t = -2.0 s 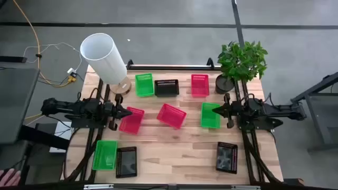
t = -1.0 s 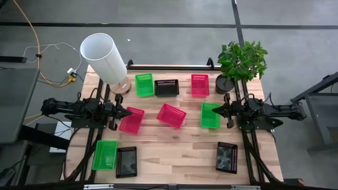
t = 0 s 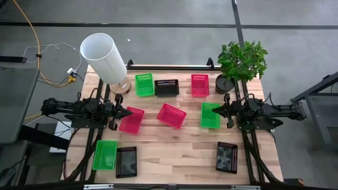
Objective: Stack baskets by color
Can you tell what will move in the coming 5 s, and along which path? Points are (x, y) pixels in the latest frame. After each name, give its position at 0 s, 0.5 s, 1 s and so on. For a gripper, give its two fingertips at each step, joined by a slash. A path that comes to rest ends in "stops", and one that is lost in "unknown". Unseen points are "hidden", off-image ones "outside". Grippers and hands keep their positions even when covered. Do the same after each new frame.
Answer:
robot's left gripper: (132, 113)/(132, 113) (132, 113)/(132, 113) (132, 113)/(132, 113) (132, 113)/(132, 113) (132, 113)/(132, 113) (132, 113)/(132, 113) (132, 113)/(132, 113) (119, 93)/(119, 93) (129, 95)/(129, 95) (129, 90)/(129, 91) (132, 107)/(132, 107)
robot's right gripper: (212, 110)/(212, 110) (212, 110)/(212, 110) (212, 110)/(212, 110) (212, 110)/(212, 110) (212, 110)/(212, 110) (212, 110)/(212, 110) (212, 110)/(212, 110) (212, 110)/(212, 110) (212, 110)/(212, 110) (229, 86)/(229, 86) (199, 103)/(199, 103)

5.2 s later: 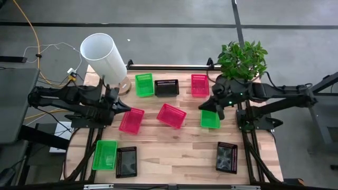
pink plastic basket: (132, 120) (132, 120) (132, 120) (132, 121) (135, 119) (144, 113) (153, 108) (158, 110) (161, 115) (163, 118) (163, 119)
pink plastic basket: (172, 116) (172, 116) (172, 116) (172, 116) (172, 116) (172, 116) (172, 116) (170, 116) (166, 117) (165, 118) (164, 119)
robot's left gripper: (131, 109)/(131, 109) (128, 110)/(128, 111) (119, 111)/(124, 115) (120, 116)/(127, 119) (119, 119)/(124, 120) (124, 119)/(124, 119) (144, 97)/(144, 98) (172, 104)/(172, 104) (169, 109)/(169, 109) (165, 111)/(165, 111) (167, 113)/(167, 113)
robot's right gripper: (199, 108)/(199, 108) (202, 112)/(202, 112) (203, 111)/(203, 111) (203, 110)/(203, 110) (202, 108)/(202, 108) (202, 107)/(202, 107) (197, 101)/(197, 101) (200, 90)/(200, 90) stops

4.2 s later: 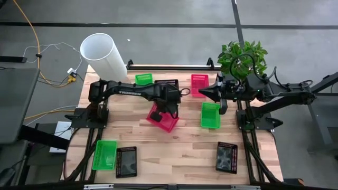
robot's left gripper: (165, 110)/(165, 110) (165, 113)/(165, 113) (168, 113)/(168, 113) (172, 108)/(169, 113) (169, 104)/(168, 108) (159, 97)/(159, 100) (130, 87)/(129, 91) (127, 88)/(126, 91) (132, 101)/(132, 101) (135, 108)/(135, 108) (134, 109)/(134, 109)
robot's right gripper: (199, 91)/(199, 91) (199, 92)/(199, 92) (199, 91)/(199, 91) (199, 91)/(199, 91) (199, 91)/(199, 91) (199, 91)/(199, 91) (199, 90)/(199, 90) (189, 98)/(189, 96) (186, 101)/(188, 99) (190, 101)/(193, 100) (203, 92)/(208, 91)

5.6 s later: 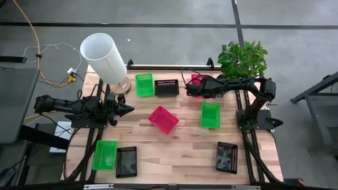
pink plastic basket: (200, 85) (200, 85) (200, 85) (200, 85) (200, 85) (203, 82) (176, 100) (164, 120) (163, 119) (164, 121) (165, 122)
robot's right gripper: (204, 89)/(211, 90) (204, 88)/(210, 89) (205, 89)/(211, 90) (206, 93)/(210, 93) (208, 92)/(210, 92) (209, 87)/(209, 87) (187, 96)/(187, 96) (173, 117)/(173, 117) (173, 117)/(173, 117) (175, 118)/(175, 118) (173, 119)/(176, 115)

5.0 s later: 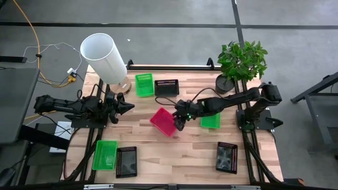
robot's left gripper: (134, 106)/(134, 106) (134, 106)/(134, 106) (134, 106)/(134, 106) (134, 106)/(134, 106) (134, 105)/(134, 105) (131, 100)/(131, 100) (135, 101)/(135, 101) (135, 100)/(135, 100) (134, 101)/(134, 101) (133, 120)/(133, 120) (114, 144)/(113, 145)
robot's right gripper: (173, 119)/(176, 115) (179, 133)/(180, 129) (180, 131)/(180, 130) (177, 119)/(177, 119) (186, 114)/(186, 114) (185, 109)/(185, 109) (188, 102)/(188, 102) (188, 103)/(188, 103) (192, 116)/(192, 116) (200, 112)/(200, 112) (200, 111)/(200, 111)

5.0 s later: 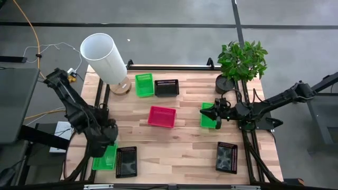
green plastic basket: (105, 155) (105, 155) (105, 155) (111, 148) (118, 142) (130, 119) (146, 87) (144, 84) (145, 85) stops
robot's left gripper: (114, 144)/(113, 145) (111, 138)/(109, 144) (110, 139)/(109, 145) (106, 143)/(106, 143) (109, 131)/(109, 131) (140, 109)/(140, 109) (147, 76)/(147, 76) (143, 72)/(143, 72) (145, 74)/(145, 74) (145, 74)/(145, 75) (145, 71)/(145, 76)

